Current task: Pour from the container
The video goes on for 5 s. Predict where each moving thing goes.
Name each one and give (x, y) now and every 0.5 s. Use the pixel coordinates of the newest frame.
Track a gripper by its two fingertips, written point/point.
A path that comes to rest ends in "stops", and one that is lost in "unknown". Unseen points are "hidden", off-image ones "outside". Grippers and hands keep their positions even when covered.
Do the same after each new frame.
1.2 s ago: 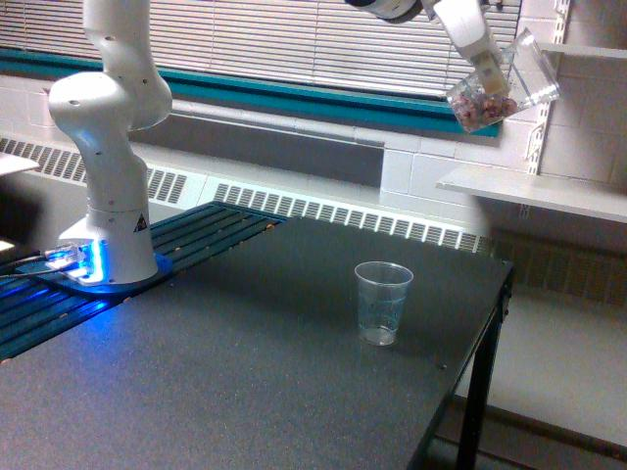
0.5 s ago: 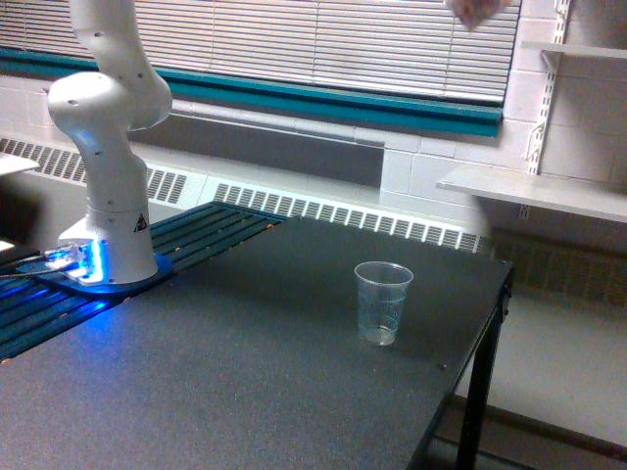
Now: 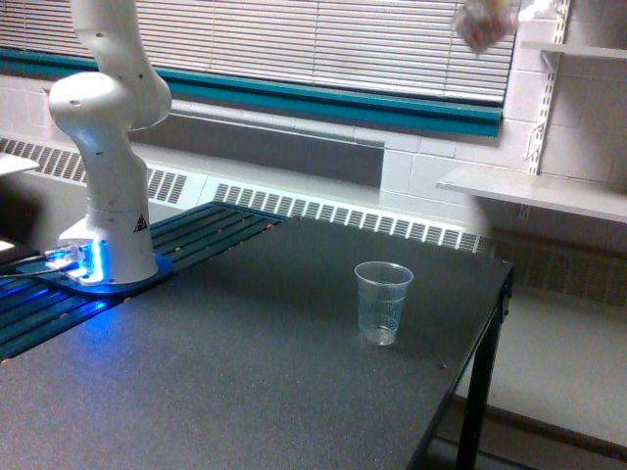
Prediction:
clear plastic container: (506, 5) (492, 69) (458, 108) (430, 138) (405, 165) (381, 187) (360, 203) (346, 212) (343, 223) (344, 231) (346, 231)
red and pink beads: (484, 28) (471, 91) (438, 128) (410, 154) (385, 180) (363, 200) (343, 215) (328, 224) (325, 232) stops
gripper: (503, 5)/(503, 6) (490, 83)/(490, 82) (456, 117)/(456, 117) (420, 155)/(421, 154) (402, 175)/(403, 174) (383, 196)/(384, 194) (359, 211)/(360, 210) (344, 220)/(344, 218) (344, 229)/(344, 228) (342, 237)/(342, 235) (346, 236)/(346, 234)

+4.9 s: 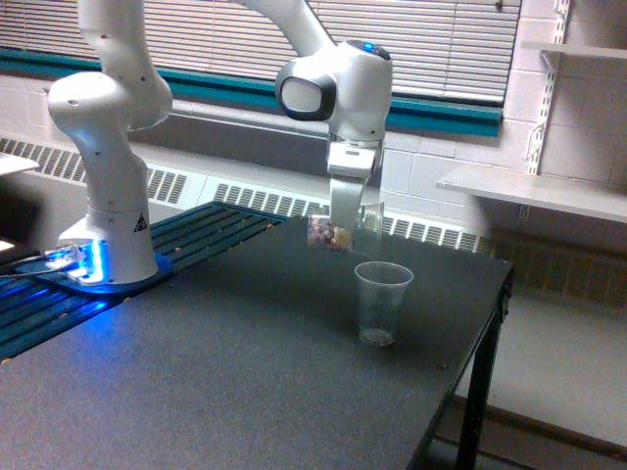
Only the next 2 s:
red and pink beads: (328, 235) (328, 238) (332, 240) (349, 266) (373, 307)

